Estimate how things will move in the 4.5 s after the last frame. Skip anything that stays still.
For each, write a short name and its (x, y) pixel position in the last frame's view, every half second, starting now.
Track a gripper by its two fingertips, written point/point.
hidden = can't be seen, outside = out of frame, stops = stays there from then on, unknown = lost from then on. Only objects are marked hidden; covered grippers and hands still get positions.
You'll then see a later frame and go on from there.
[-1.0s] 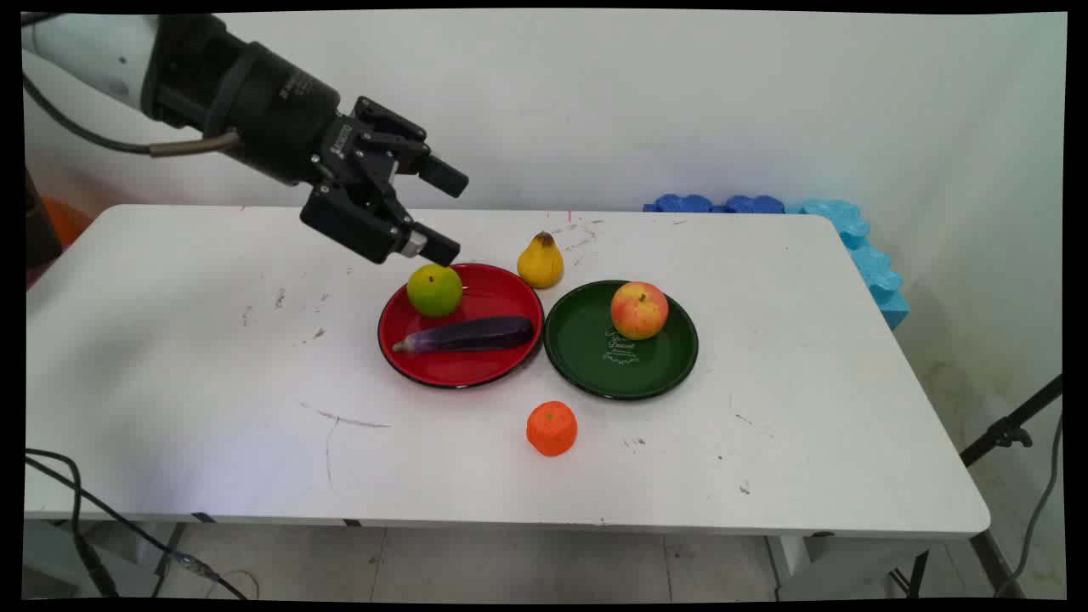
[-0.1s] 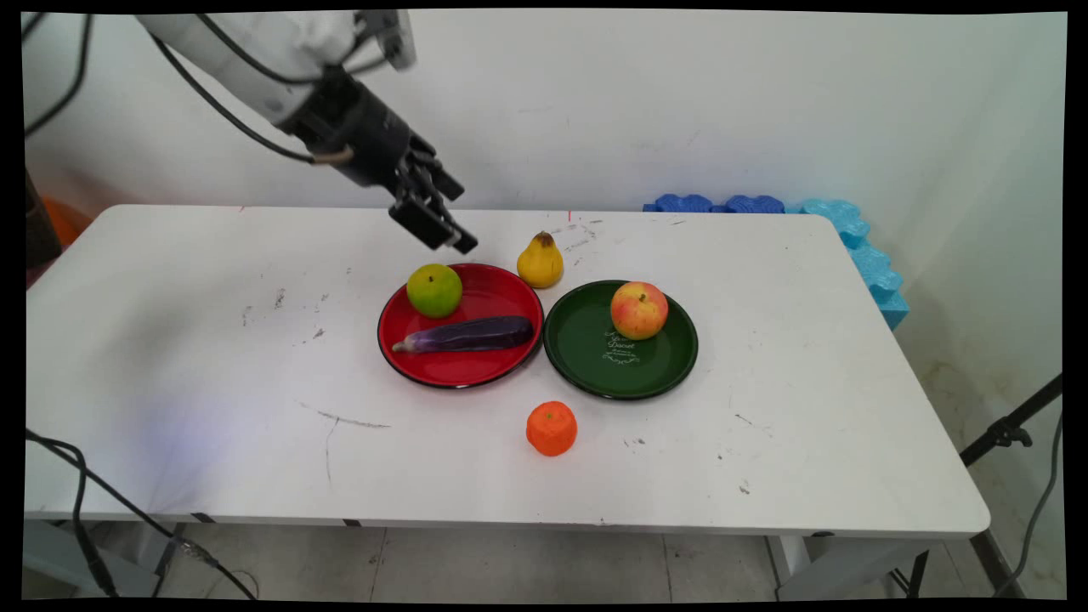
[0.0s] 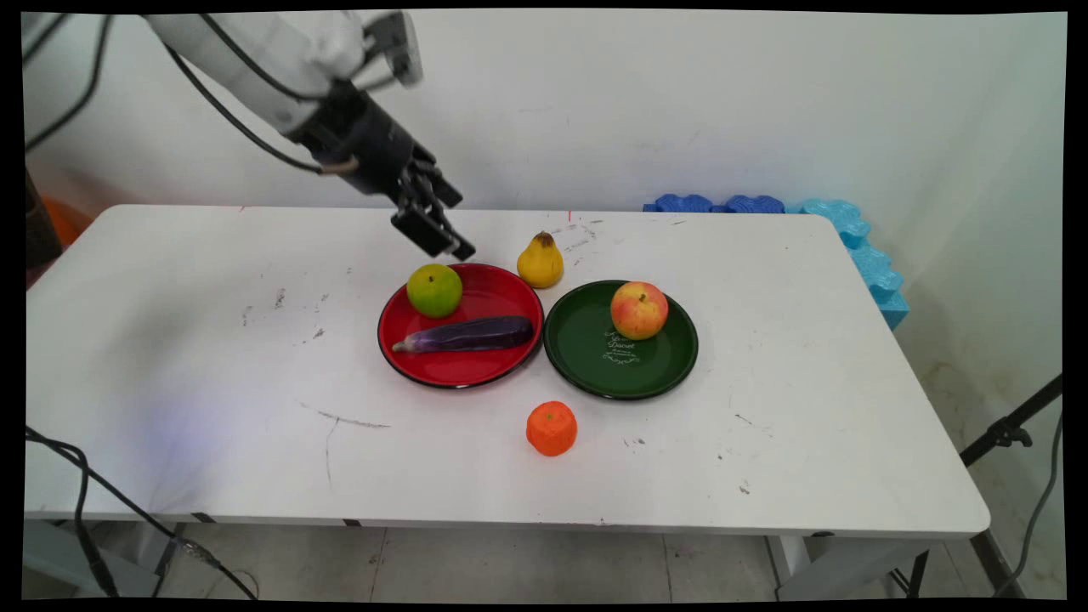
purple eggplant: (468, 335) (468, 335) (468, 335) (468, 335) (471, 332) (481, 310) (502, 285) (522, 325) (524, 400) (528, 443)
black robot gripper: (468, 255)/(457, 202) (456, 301)/(456, 249) (458, 334)/(464, 287) (477, 351)/(480, 310) (484, 342)/(485, 317) (498, 318)/(498, 294) (518, 293)/(518, 267) (539, 334)/(539, 307) (540, 411)/(541, 384) (539, 460)/(541, 430)

